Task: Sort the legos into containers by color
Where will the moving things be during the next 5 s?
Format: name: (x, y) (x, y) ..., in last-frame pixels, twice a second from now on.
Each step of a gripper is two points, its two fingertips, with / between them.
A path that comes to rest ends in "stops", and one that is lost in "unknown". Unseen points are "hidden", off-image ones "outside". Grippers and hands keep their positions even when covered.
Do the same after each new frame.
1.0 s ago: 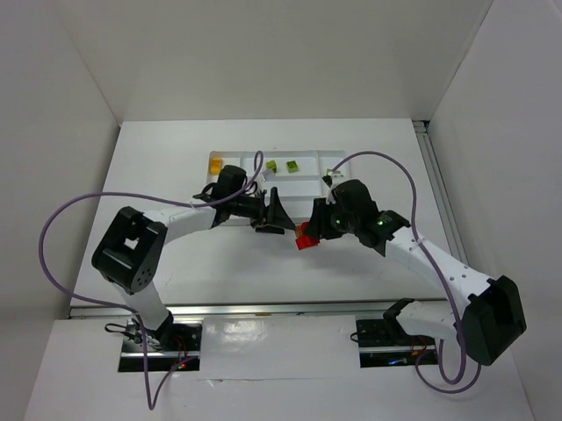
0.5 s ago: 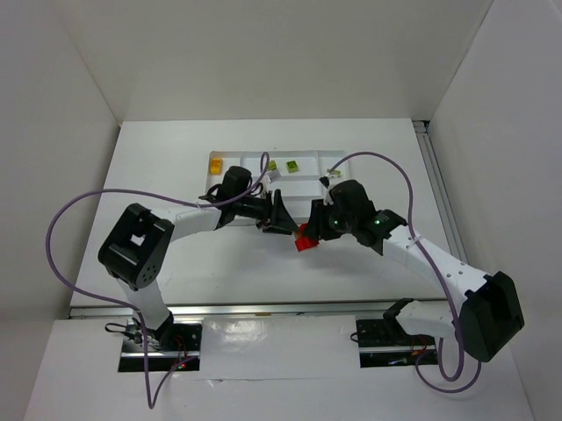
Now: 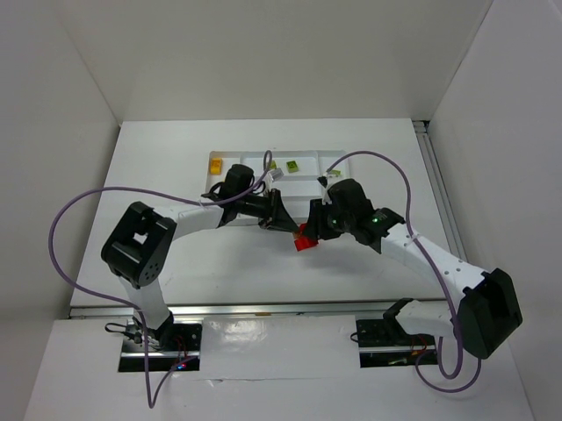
brown flat lego brick: (299, 232) (296, 228) (286, 207) (281, 203) (280, 208) (280, 209) hidden hidden hidden hidden hidden
long curved red lego brick: (306, 243) (308, 241) (323, 233) (328, 233) (317, 236) (301, 236) (296, 242) stops
small square red lego brick: (306, 230) (308, 227) (324, 221) (330, 220) (319, 223) (301, 221) (300, 229) (298, 228) stops
robot's left gripper: (297, 231)/(298, 230) (294, 230)/(295, 230) (281, 199)/(281, 199) (273, 202)/(279, 200) (270, 201)/(285, 202) (281, 227)/(293, 246) (286, 221)/(297, 241) (287, 224)/(298, 247) (287, 227)/(297, 248) (286, 231)/(296, 252) (291, 237)/(294, 245)
robot's right gripper: (303, 232)/(312, 231) (304, 228)/(313, 226) (325, 221)/(335, 221) (329, 222)/(339, 222) (318, 224)/(328, 224) (298, 223)/(307, 223) (291, 230)/(299, 231) (292, 228)/(300, 229) stops

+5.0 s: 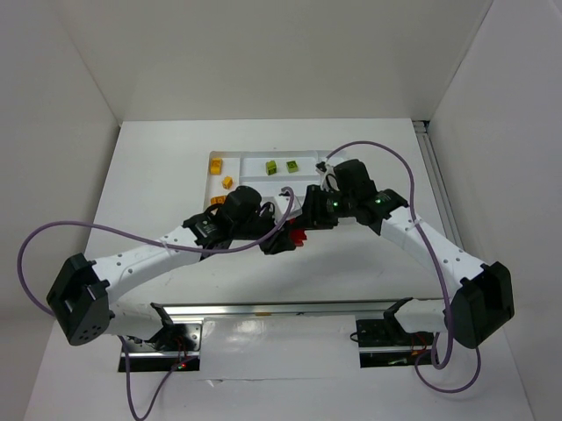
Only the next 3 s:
long curved red lego brick: (296, 239) (291, 239) (251, 208) (253, 182) (259, 182) (264, 187) (264, 188)
small square red lego brick: (297, 225) (301, 222) (299, 186) (299, 188) (305, 189) stops
robot's left gripper: (291, 237)/(294, 245) (285, 235)/(290, 244) (245, 210)/(253, 214) (247, 184)/(256, 184) (256, 182)/(265, 182) (257, 182)/(281, 182) (221, 162)/(250, 164)
robot's right gripper: (292, 226)/(300, 226) (296, 214)/(304, 215) (296, 180)/(305, 182) (291, 179)/(307, 182) (299, 170)/(324, 176) (327, 187)/(355, 195) (354, 189)/(383, 204)

